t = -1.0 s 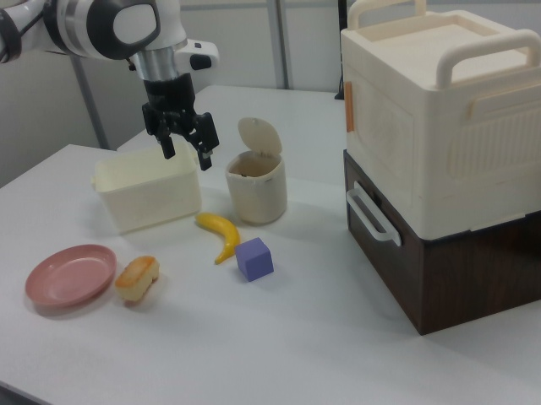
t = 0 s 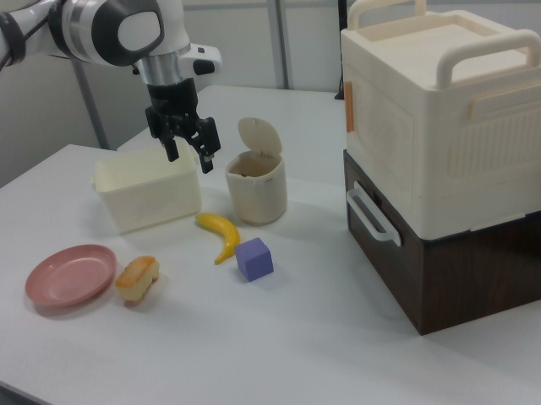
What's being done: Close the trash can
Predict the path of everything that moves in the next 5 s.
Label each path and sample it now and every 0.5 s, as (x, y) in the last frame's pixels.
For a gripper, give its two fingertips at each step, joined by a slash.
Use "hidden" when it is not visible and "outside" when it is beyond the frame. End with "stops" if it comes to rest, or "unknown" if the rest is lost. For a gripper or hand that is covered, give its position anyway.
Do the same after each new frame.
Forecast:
cream trash can lid: (260, 138) (260, 138) (260, 138) (260, 138) (260, 140) (257, 151) (255, 161) stops
gripper: (209, 169)/(177, 159) (210, 152)/(201, 150) (232, 127)/(232, 127) (240, 107)/(240, 107) (255, 105)/(255, 105) (254, 124)/(254, 124) (255, 153)/(255, 153) (254, 166)/(254, 166) (246, 156)/(244, 155) (222, 168)/(200, 160) (213, 166)/(178, 160)

